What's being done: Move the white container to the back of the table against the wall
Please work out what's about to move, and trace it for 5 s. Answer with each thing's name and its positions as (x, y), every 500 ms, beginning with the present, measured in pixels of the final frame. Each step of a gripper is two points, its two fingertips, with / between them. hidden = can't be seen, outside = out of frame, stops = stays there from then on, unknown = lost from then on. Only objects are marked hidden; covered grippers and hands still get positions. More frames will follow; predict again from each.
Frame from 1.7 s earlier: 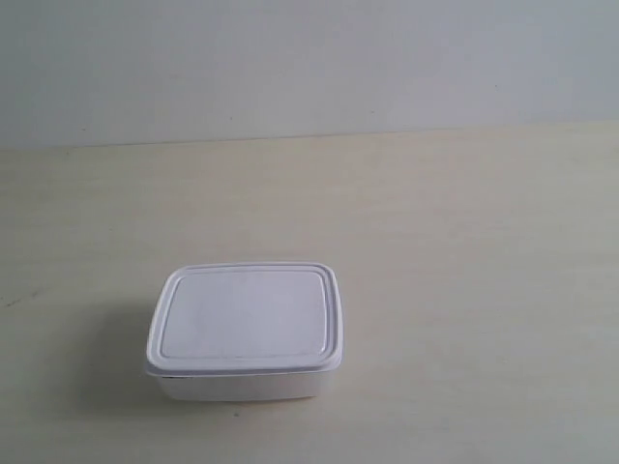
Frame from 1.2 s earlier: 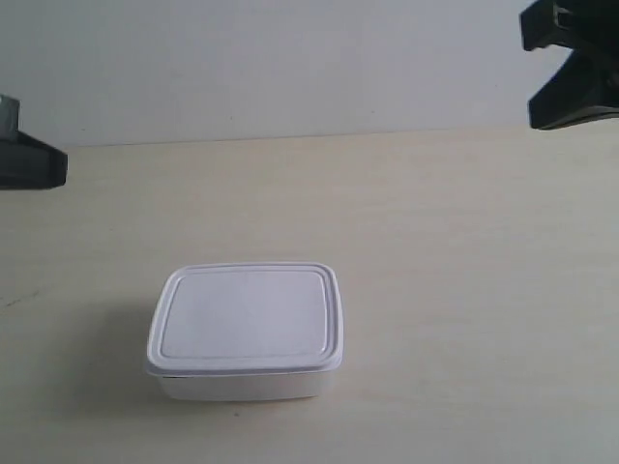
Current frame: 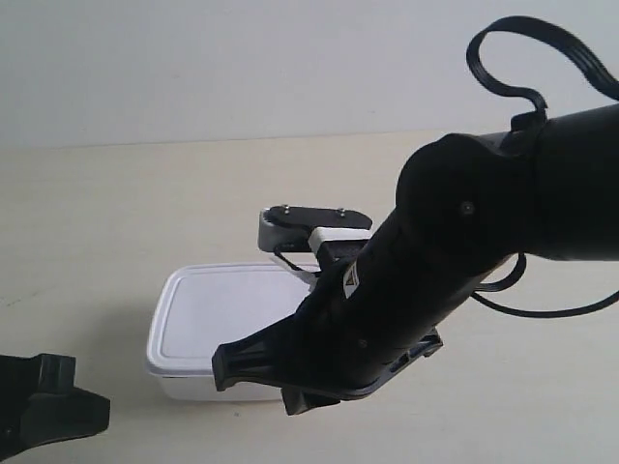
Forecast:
white lidded container: (245, 330) (245, 330) (245, 330) (245, 330) (254, 322) (260, 311) (261, 293) (266, 271) (276, 249) (288, 229) (305, 209)
robot's left gripper: (110, 416)/(111, 416) (166, 411)/(167, 411) (168, 417)/(168, 416) (172, 406)/(173, 406) (160, 386)/(161, 386) (194, 398)/(194, 398) (210, 349)/(211, 348) (207, 308)/(207, 308) (219, 288)/(220, 288) (229, 269)/(230, 270) (248, 237)/(248, 237)
robot's right gripper: (290, 406)/(290, 406) (292, 414)/(292, 414) (294, 414)/(295, 413) (291, 410)/(292, 410) (310, 377)/(310, 376) (307, 372)/(308, 372) (302, 360)/(303, 360) (293, 318)/(293, 318) (286, 303)/(286, 303) (325, 268)/(325, 268) (347, 237)/(347, 237)

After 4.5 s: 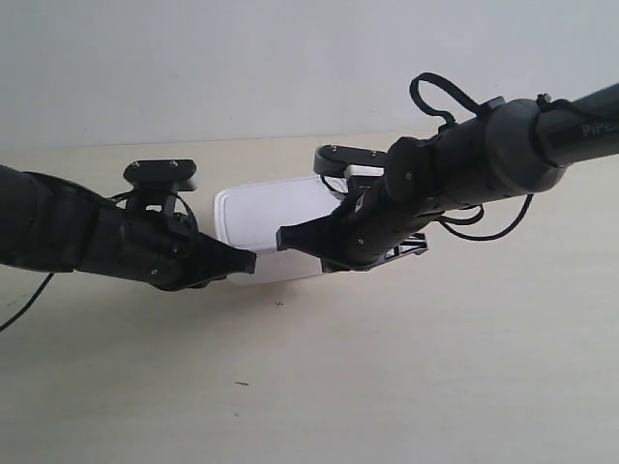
white lidded container: (288, 229) (305, 209) (306, 197) (306, 185) (302, 170) (295, 162) (292, 156) (291, 152) (289, 148) (287, 144) (286, 141)
robot's left gripper: (229, 269)/(230, 270) (248, 237)/(248, 237) (252, 233)/(253, 233) (256, 202)/(257, 202) (257, 188)/(257, 188) (244, 183)/(244, 183) (245, 183)/(246, 183) (262, 183)/(262, 183) (261, 181)/(261, 181) (260, 168)/(260, 168) (260, 162)/(261, 162)
robot's right gripper: (325, 268)/(325, 268) (347, 237)/(347, 237) (337, 222)/(337, 222) (329, 215)/(329, 215) (316, 193)/(316, 193) (304, 183)/(304, 183) (297, 176)/(297, 176) (312, 178)/(313, 178) (341, 171)/(341, 171) (339, 162)/(339, 162) (339, 163)/(339, 163)

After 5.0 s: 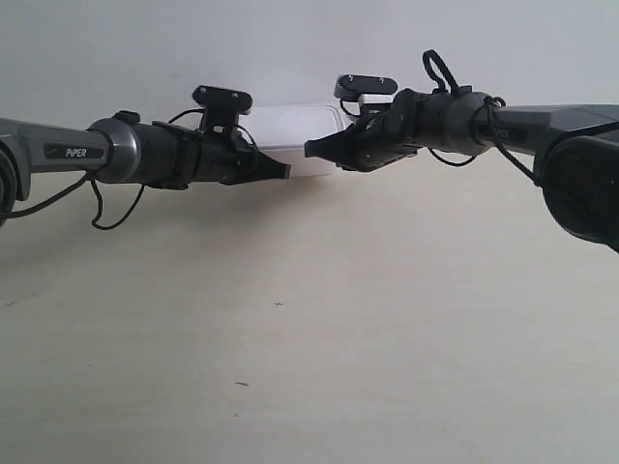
robot's left gripper: (260, 162)/(261, 162) (262, 164)/(262, 164) (258, 165)/(258, 165) (243, 178)/(244, 178) (230, 158)/(230, 158) (208, 112)/(208, 112) (79, 60)/(80, 60) outside outside outside outside
robot's right gripper: (339, 163)/(339, 163) (339, 160)/(339, 160) (339, 167)/(339, 167) (340, 165)/(341, 165) (368, 161)/(368, 161) (418, 116)/(419, 116) (503, 101)/(504, 101) outside outside outside outside

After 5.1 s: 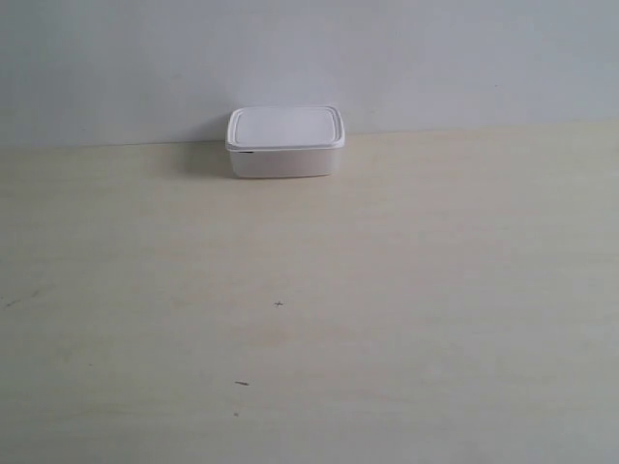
robot's right gripper: outside outside outside outside (617, 349)/outside stops

